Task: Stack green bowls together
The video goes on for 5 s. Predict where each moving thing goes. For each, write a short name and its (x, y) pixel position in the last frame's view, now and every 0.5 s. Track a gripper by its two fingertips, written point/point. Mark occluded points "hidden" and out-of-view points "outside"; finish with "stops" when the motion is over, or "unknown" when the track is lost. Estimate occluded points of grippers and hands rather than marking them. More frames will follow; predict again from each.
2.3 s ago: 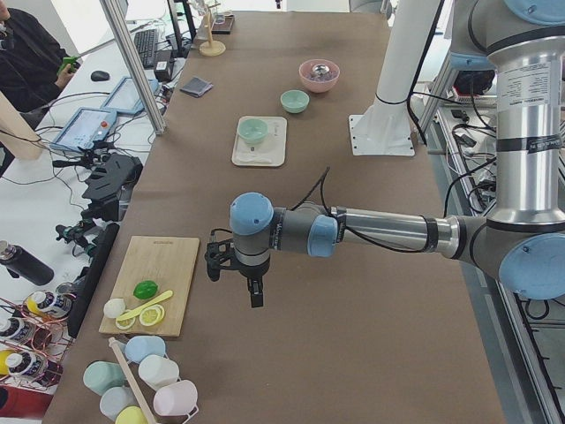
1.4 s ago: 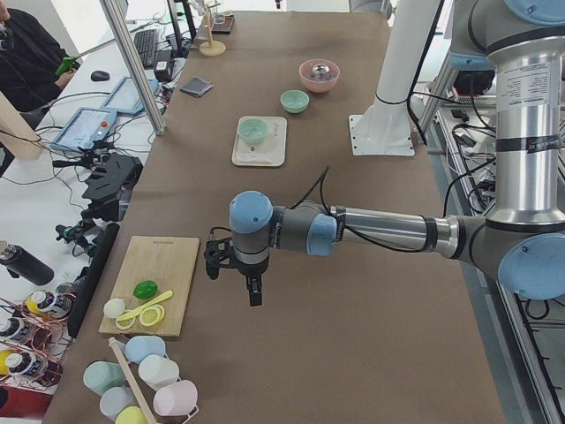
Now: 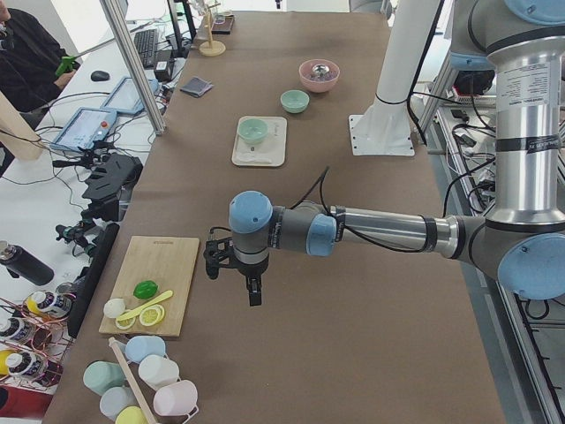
robot's left gripper: (255, 301)/(252, 270) (254, 300)/(251, 269) (252, 299)/(250, 268) (252, 298)/(250, 267) (245, 275)/(247, 247) (241, 251)/(245, 225) (253, 233)/(255, 209) (272, 242)/(272, 219) (286, 246)/(287, 223) (294, 245)/(295, 229) (296, 242)/(297, 231)
robot's right gripper: (280, 10)/(282, 3) (280, 10)/(282, 3) (280, 10)/(282, 3) (280, 10)/(282, 3) (279, 11)/(281, 4) (276, 16)/(278, 9) (275, 19)/(277, 12) (275, 21)/(276, 14) stops

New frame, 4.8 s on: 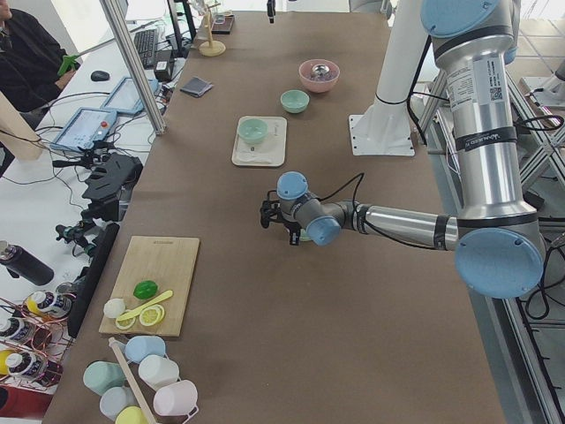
green bowl: (304, 224) (303, 223) (302, 222) (301, 219) (300, 210) (292, 199) (281, 187) (270, 175) (264, 162) (258, 149) (253, 138)
robot's left gripper: (296, 244)/(297, 231) (298, 241)/(298, 232) (299, 238)/(299, 233) (300, 235)/(300, 234) (303, 226)/(303, 225) (289, 214)/(289, 213) (280, 203)/(280, 202) (271, 189)/(271, 188) (266, 180)/(266, 179) (257, 157)/(257, 156) (255, 149)/(255, 148)
robot's right gripper: (274, 24)/(275, 17) (274, 25)/(275, 17) (274, 25)/(275, 17) (274, 25)/(275, 17) (271, 25)/(273, 18) (264, 34)/(265, 26) (265, 58)/(260, 50) (272, 77)/(264, 71) (280, 87)/(270, 82) (283, 91)/(273, 86) (284, 93)/(274, 87)

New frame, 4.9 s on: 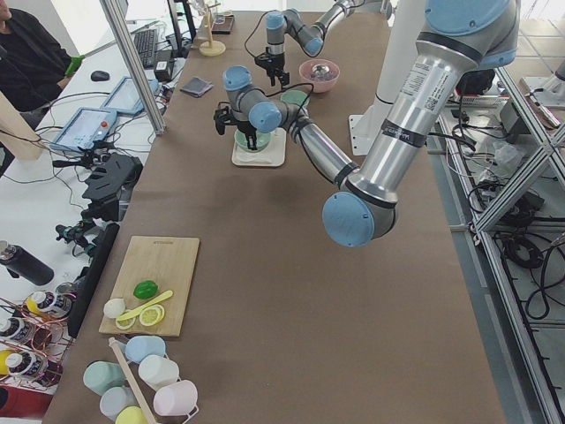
green bowl: (252, 138) (253, 137) (253, 136) (253, 136) (253, 136) (253, 136) (253, 136) (252, 135) (250, 131) (249, 123) (247, 116)
green bowl: (294, 102) (295, 102) (295, 102) (296, 102) (296, 102) (296, 102) (295, 102) (293, 99) (286, 91) (274, 80) (264, 70)
robot's left gripper: (255, 150)/(255, 149) (255, 148)/(255, 147) (256, 148)/(256, 147) (256, 148)/(256, 147) (256, 148)/(256, 148) (256, 148)/(256, 148) (256, 148)/(256, 147) (256, 148)/(256, 147) (252, 140)/(252, 139) (251, 132)/(250, 131) (255, 126)/(254, 125)
robot's right gripper: (284, 93)/(274, 87) (284, 94)/(276, 89) (285, 95)/(279, 92) (286, 94)/(280, 91) (287, 95)/(282, 92) (289, 97)/(284, 94) (287, 96)/(287, 96) (287, 92)/(286, 92) (282, 84)/(281, 84) (273, 74)/(273, 74) (265, 61)/(265, 61)

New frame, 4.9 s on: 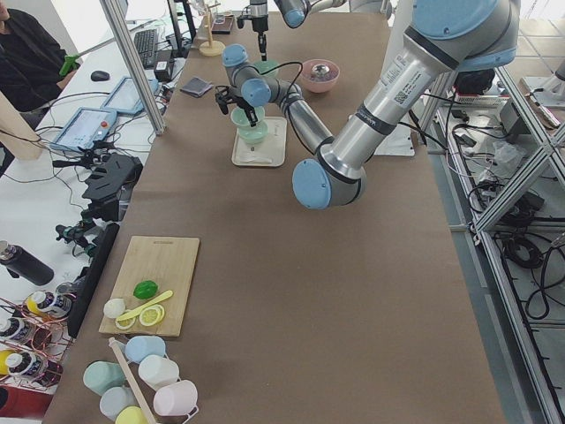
green bowl: (247, 116) (248, 118) (250, 120) (251, 122) (250, 123) stops

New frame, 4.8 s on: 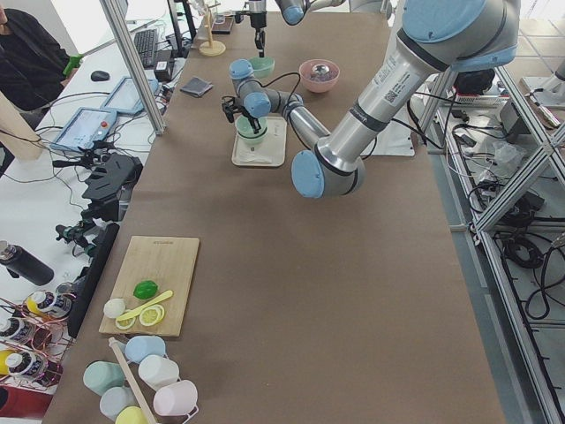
robot's left gripper: (257, 133)/(257, 133) (257, 135)/(257, 134) (258, 135)/(258, 134) (258, 135)/(258, 134) (258, 135)/(258, 134) (258, 136)/(258, 135) (258, 136)/(257, 135) (260, 136)/(255, 126) (258, 140)/(253, 124) (255, 153)/(253, 135) (255, 162)/(254, 144)
robot's right gripper: (263, 59)/(263, 58) (263, 59)/(263, 58) (263, 59)/(263, 58) (263, 59)/(263, 59) (263, 59)/(263, 58) (263, 59)/(263, 59) (263, 59)/(263, 59) (263, 59)/(263, 59) (263, 65)/(263, 65) (256, 78)/(256, 78) (248, 92)/(248, 91)

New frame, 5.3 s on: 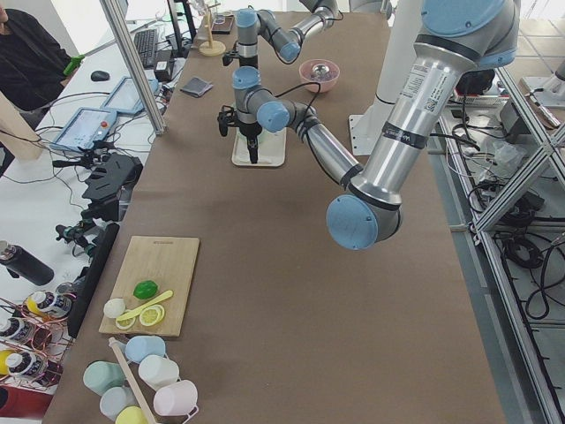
robot's right gripper: (250, 100)/(250, 100) (256, 107)/(256, 106) (256, 109)/(257, 109) (257, 111)/(257, 111) (256, 113)/(256, 112) (253, 115)/(254, 115) (254, 115)/(254, 115) (255, 115)/(255, 114) (258, 112)/(258, 111) (256, 111)/(259, 104) (250, 90)/(255, 83)

